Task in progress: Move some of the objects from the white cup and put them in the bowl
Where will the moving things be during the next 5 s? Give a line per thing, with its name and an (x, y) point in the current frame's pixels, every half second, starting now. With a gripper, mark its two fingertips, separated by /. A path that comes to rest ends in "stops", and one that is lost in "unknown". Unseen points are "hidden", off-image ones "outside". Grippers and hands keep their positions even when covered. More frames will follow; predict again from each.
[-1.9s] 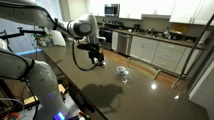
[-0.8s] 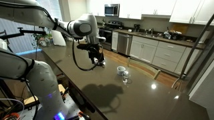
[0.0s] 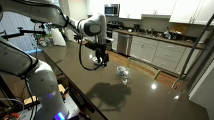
gripper: (105, 67)/(100, 63) (104, 68)/(102, 63) (105, 65)/(107, 59) (108, 63)/(111, 57) (110, 63)/(114, 57) (117, 72)/(124, 66) (120, 74)/(128, 70) (119, 70)/(126, 67) (118, 71)/(126, 68) (121, 73)/(128, 70) (123, 74)/(129, 72)

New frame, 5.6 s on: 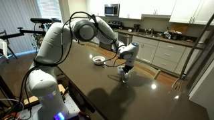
white cup: (121, 70) (122, 70) (122, 70) (120, 70) (117, 70) (114, 69) (112, 67) (110, 63) (108, 60) (105, 57) (105, 56)
gripper: (126, 73)/(127, 73) (126, 73)/(127, 73) (125, 73)/(126, 73) (124, 73)/(125, 73) (121, 73)/(122, 73) (117, 71)/(118, 71) (115, 69)/(116, 69) (115, 64)/(116, 64) (111, 60)/(112, 60) (109, 58)/(110, 58) (108, 57)/(109, 57)

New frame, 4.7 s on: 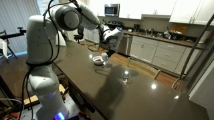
gripper: (109, 58)/(109, 57) (108, 57)/(109, 56) (108, 55)/(108, 55) (106, 55)/(107, 54) (106, 55)/(107, 54) (106, 55)/(106, 54) (107, 56)/(108, 55) (108, 56)/(108, 55) (108, 54)/(108, 53) (106, 52)/(107, 51) (106, 52)/(106, 51)

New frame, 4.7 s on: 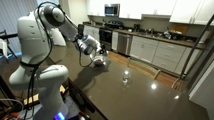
white cup: (105, 53) (105, 53) (104, 52) (104, 53) (103, 52) (101, 51) (100, 50) (102, 51) stops
gripper: (106, 52)/(106, 51) (106, 52)/(106, 51) (105, 50)/(105, 49) (105, 52)/(105, 51) (103, 51)/(103, 49) (103, 51)/(103, 50) (101, 49)/(101, 48) (102, 49)/(102, 48) stops

